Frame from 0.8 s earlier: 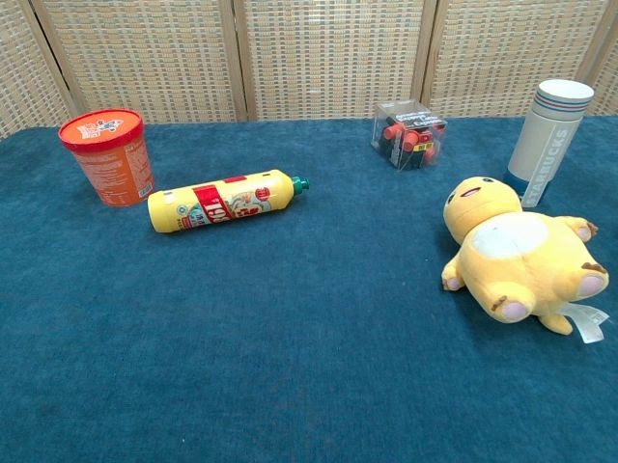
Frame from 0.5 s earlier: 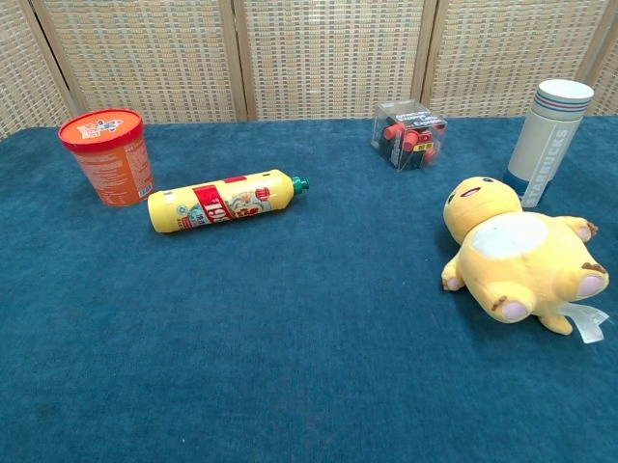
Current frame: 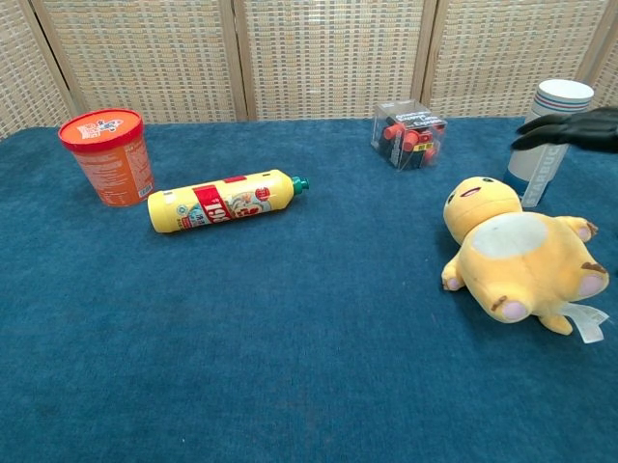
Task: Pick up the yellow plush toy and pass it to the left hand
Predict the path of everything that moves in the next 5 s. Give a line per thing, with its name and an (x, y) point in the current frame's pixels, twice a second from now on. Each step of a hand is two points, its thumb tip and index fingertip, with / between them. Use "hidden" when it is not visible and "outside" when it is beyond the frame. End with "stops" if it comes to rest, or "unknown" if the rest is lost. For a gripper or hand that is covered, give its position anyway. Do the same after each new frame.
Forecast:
yellow plush toy: (520, 255) (520, 255) (524, 252) (456, 175) (349, 90) (267, 56) (228, 46) (237, 52) (239, 55) (240, 56) (236, 53)
left robot hand: outside outside outside outside outside outside (124, 4)/(166, 45) (174, 25)/(212, 74) (212, 70)/(237, 87) (213, 65)/(235, 90) (215, 55)/(229, 85)
right robot hand: (616, 241)/(512, 146) (548, 284)/(454, 192) (544, 283)/(482, 221) (487, 207)/(434, 134) (378, 126)/(334, 40) (297, 91)/(260, 10) (258, 80)/(226, 0) (269, 85)/(237, 0) (275, 84)/(242, 0) (273, 84)/(243, 0) (275, 89)/(259, 0)

